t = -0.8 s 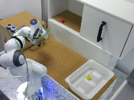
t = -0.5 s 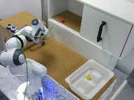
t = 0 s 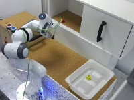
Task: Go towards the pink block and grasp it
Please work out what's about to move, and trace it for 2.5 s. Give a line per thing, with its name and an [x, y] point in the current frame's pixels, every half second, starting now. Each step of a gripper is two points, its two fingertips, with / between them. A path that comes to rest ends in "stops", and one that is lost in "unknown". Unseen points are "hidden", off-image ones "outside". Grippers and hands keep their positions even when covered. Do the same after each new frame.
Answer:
white robot arm gripper: [55, 29]/[50, 35] [58, 28]/[53, 32] [61, 26]/[56, 30] [63, 25]/[58, 28] [64, 23]/[60, 27] [65, 22]/[60, 25]

